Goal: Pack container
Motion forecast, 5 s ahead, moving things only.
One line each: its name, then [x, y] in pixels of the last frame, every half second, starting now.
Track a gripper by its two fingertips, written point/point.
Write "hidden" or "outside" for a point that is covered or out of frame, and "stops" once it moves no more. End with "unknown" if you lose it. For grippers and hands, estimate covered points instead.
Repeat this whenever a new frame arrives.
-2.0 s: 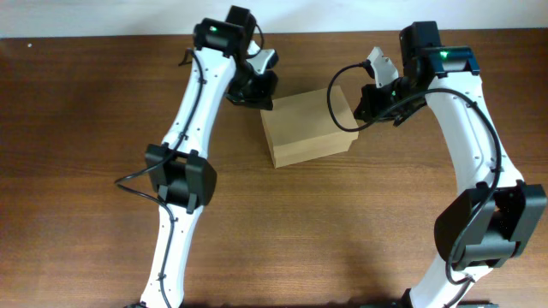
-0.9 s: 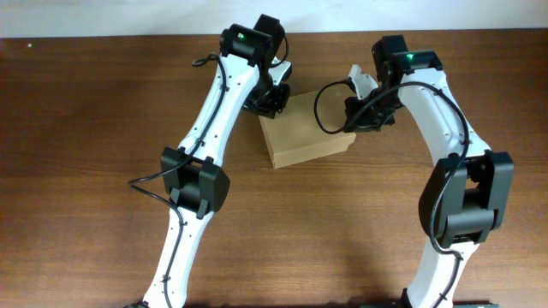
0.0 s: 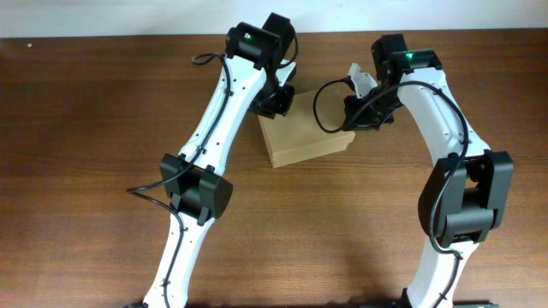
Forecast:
tan cardboard box: [306, 127] [306, 127] [306, 127] [306, 127] [306, 127] [298, 126] [290, 125] stops
robot's left gripper: [275, 117]/[275, 117] [281, 125]/[281, 125] [280, 129]/[280, 129] [274, 101]/[274, 101] [232, 79]/[232, 79] [228, 78]/[228, 78] [226, 83]/[226, 83] [225, 98]/[225, 98] [233, 108]/[233, 108] [243, 102]/[243, 102] [231, 101]/[232, 101]
robot's right gripper: [345, 128]/[345, 128] [345, 128]/[345, 128] [345, 127]/[345, 127] [349, 109]/[349, 109] [363, 123]/[363, 123] [349, 147]/[349, 147] [332, 149]/[332, 149] [358, 141]/[358, 141] [362, 140]/[362, 140] [362, 140]/[362, 140] [363, 133]/[363, 133]

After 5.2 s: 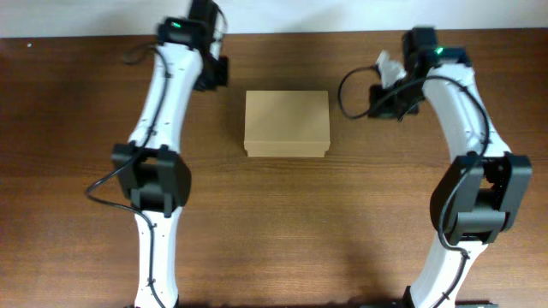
robot's left gripper: [206, 82]/[206, 82] [130, 49]/[175, 46] [128, 50]/[175, 46] [128, 50]/[175, 46] [128, 50]/[175, 46] [128, 50]/[175, 46] [128, 50]/[175, 46] [128, 50]/[175, 46] [128, 50]/[175, 46] [129, 50]/[176, 46] [176, 41]/[232, 48]
robot's right gripper: [372, 109]/[372, 109] [376, 57]/[412, 54] [374, 58]/[414, 55] [373, 59]/[414, 56] [378, 13]/[426, 1] [393, 133]/[446, 120] [394, 184]/[444, 178] [389, 188]/[436, 183] [383, 191]/[428, 183] stops

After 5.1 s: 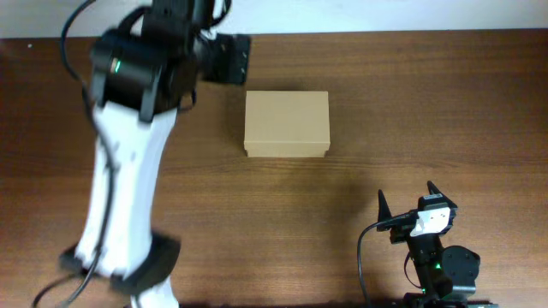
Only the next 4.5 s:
robot's left gripper: [182, 42]/[240, 53] [121, 23]/[196, 26] [74, 91]/[143, 82] [84, 166]/[141, 153] [104, 183]/[154, 170] [101, 185]/[151, 171] [124, 200]/[170, 189] stops

